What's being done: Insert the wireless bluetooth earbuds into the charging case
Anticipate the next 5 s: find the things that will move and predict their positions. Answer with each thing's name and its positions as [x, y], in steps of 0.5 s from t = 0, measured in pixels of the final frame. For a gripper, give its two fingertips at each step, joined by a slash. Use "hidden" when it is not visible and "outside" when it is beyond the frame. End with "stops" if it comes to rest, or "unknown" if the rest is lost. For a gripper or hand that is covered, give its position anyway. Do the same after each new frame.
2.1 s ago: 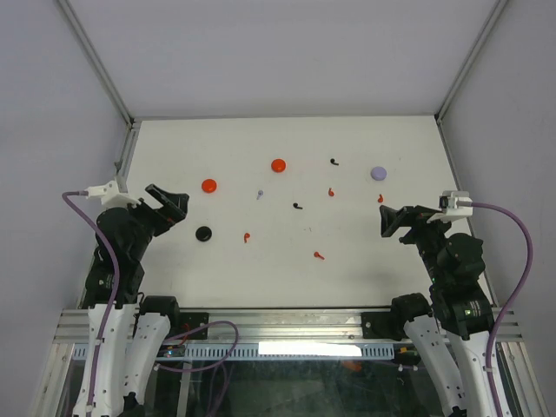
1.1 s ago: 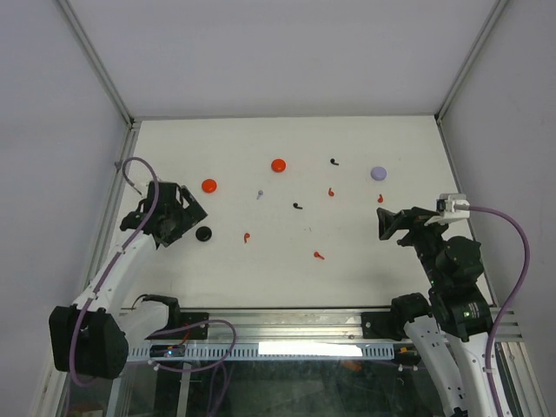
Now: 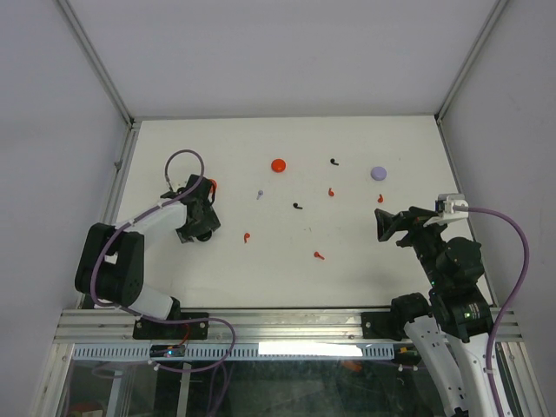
black round charging case: [203, 234] [203, 234] hidden hidden hidden [301, 215] [301, 214] [300, 211] [297, 214] [295, 216] [295, 220]
robot's left gripper: [192, 240]/[212, 230] [198, 236]/[211, 230] [219, 214]/[234, 214] [258, 202]/[271, 212] [292, 206]/[297, 223] [303, 211]/[305, 228] [299, 207]/[305, 236] [278, 207]/[295, 233] [277, 204]/[288, 224] [291, 216]/[294, 224] [293, 220]/[294, 224]
robot's right gripper: [376, 209]/[409, 207] [374, 210]/[406, 207] [350, 217]/[376, 207] [330, 214]/[349, 204] [315, 208]/[328, 202] [298, 220]/[304, 217] [299, 220]/[301, 219] [301, 212]/[303, 210] [299, 216]/[299, 212] [296, 219]/[296, 215] [294, 222]/[294, 219]

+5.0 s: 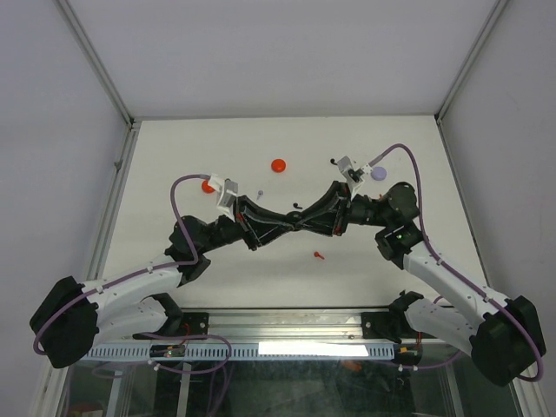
black round charging case: [295, 220] [293, 224] [292, 227] [291, 228] [288, 228] [287, 229] [286, 230] [287, 231] [285, 233] [281, 230] [277, 226]
robot's left gripper: [293, 221]/[294, 224] [288, 224]/[289, 228] [290, 228]/[291, 232] [291, 227]/[294, 237] [291, 229]/[293, 235] [289, 229]/[291, 234] [286, 230]/[288, 236] [288, 231]/[290, 237] [287, 232]/[289, 238] [287, 241]/[287, 248] [279, 231]/[282, 236]
robot's right gripper: [294, 223]/[294, 219] [296, 228]/[296, 219] [293, 228]/[293, 224] [292, 232]/[291, 227] [290, 229]/[290, 224] [289, 228]/[289, 223] [290, 233]/[290, 217] [286, 235]/[286, 217] [287, 235]/[289, 217] [287, 230]/[291, 212] [286, 223]/[292, 205]

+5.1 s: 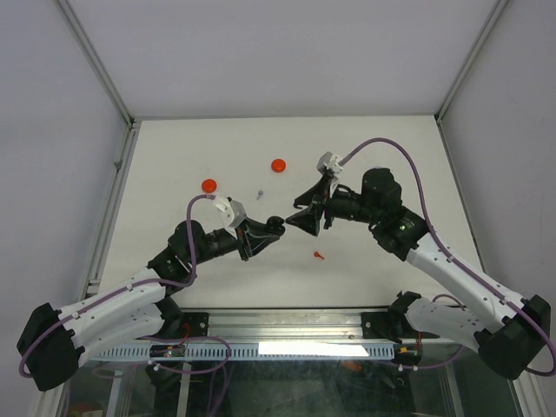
black round charging case: [275, 225] [264, 215] [247, 191] [241, 187] [237, 185] [238, 186] [239, 187] [239, 188] [238, 188] [242, 190] [245, 192]
black earbud: [297, 206] hidden hidden hidden hidden hidden hidden hidden [301, 227] hidden hidden
robot's left gripper: [276, 230]/[279, 235] [264, 219]/[268, 223] [247, 195]/[251, 198] [238, 189]/[243, 192] [237, 190]/[242, 194] [238, 191]/[243, 195] [239, 191]/[243, 196] [238, 192]/[243, 196] [238, 192]/[243, 196] [239, 192]/[243, 196] [247, 196]/[250, 200]
robot's right gripper: [286, 219]/[294, 201] [291, 214]/[306, 204] [292, 208]/[305, 201] [290, 203]/[299, 199] [294, 207]/[299, 205] [297, 221]/[299, 220] [299, 230]/[306, 226] [297, 227]/[303, 224] [298, 223]/[301, 222] [293, 217]/[296, 216] [285, 188]/[287, 187]

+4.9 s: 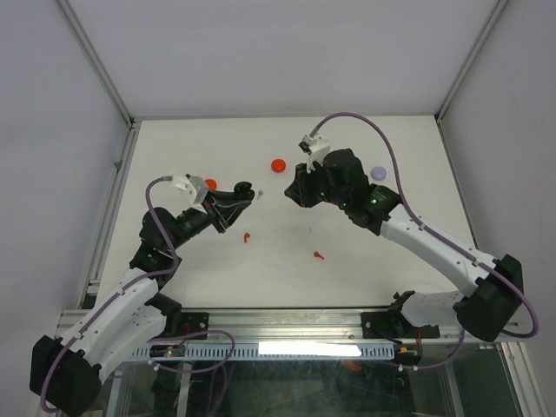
black round charging case: [244, 191] [250, 198] [255, 205] [254, 205] [252, 204] [251, 203] [250, 201] [252, 200] [254, 199] [253, 195] [250, 190]
robot's left gripper: [245, 195]/[249, 199] [252, 200]/[254, 206] [258, 207]/[260, 213] [257, 207]/[259, 213] [257, 207]/[259, 213] [256, 204]/[258, 211] [254, 203]/[257, 209] [257, 200]/[259, 207] [259, 201]/[261, 207] [256, 196]/[259, 201] [250, 194]/[254, 198]
robot's right gripper: [286, 192]/[289, 190] [272, 190]/[273, 187] [257, 198]/[258, 195] [253, 202]/[254, 199] [249, 202]/[250, 199] [250, 200]/[251, 198] [251, 200]/[253, 198] [252, 199]/[255, 195] [256, 196]/[261, 190] [281, 199]/[289, 194] [323, 199]/[335, 197]

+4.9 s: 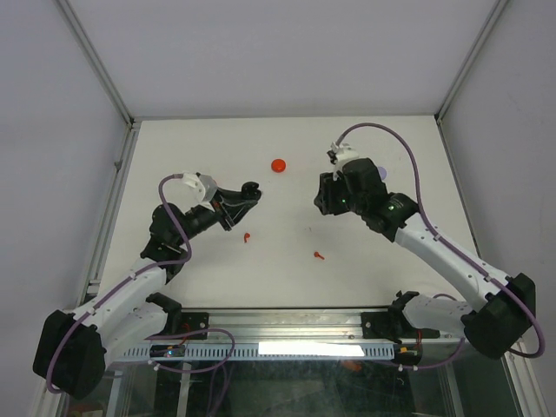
black earbud: hidden hidden [390, 182] [391, 182] [391, 182] [385, 189] [362, 203] [334, 220] [310, 234] stops
robot's right gripper: [316, 201]/[326, 198] [347, 191]/[358, 192] [381, 174]/[392, 177] [392, 176]/[399, 178] [390, 178]/[396, 180] [389, 182]/[392, 183] [343, 192]/[346, 192] [306, 219]/[309, 218] [308, 231]/[311, 230] stops

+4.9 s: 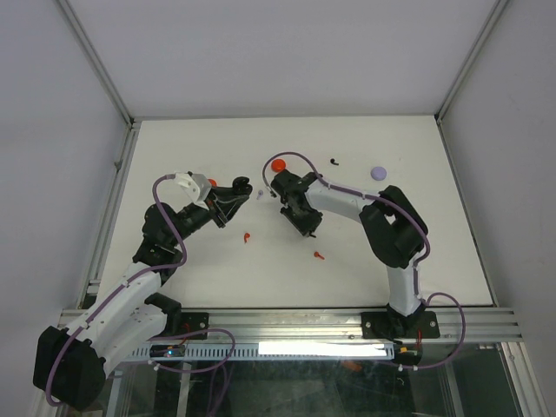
robot's right gripper: [307, 235]/[312, 231] [308, 236]/[311, 232] [308, 235]/[310, 233] [299, 212]/[301, 210] [287, 185]/[290, 183] [259, 187]/[261, 185] [246, 186]/[247, 183] [241, 188]/[243, 186] [241, 191]/[243, 189] stops

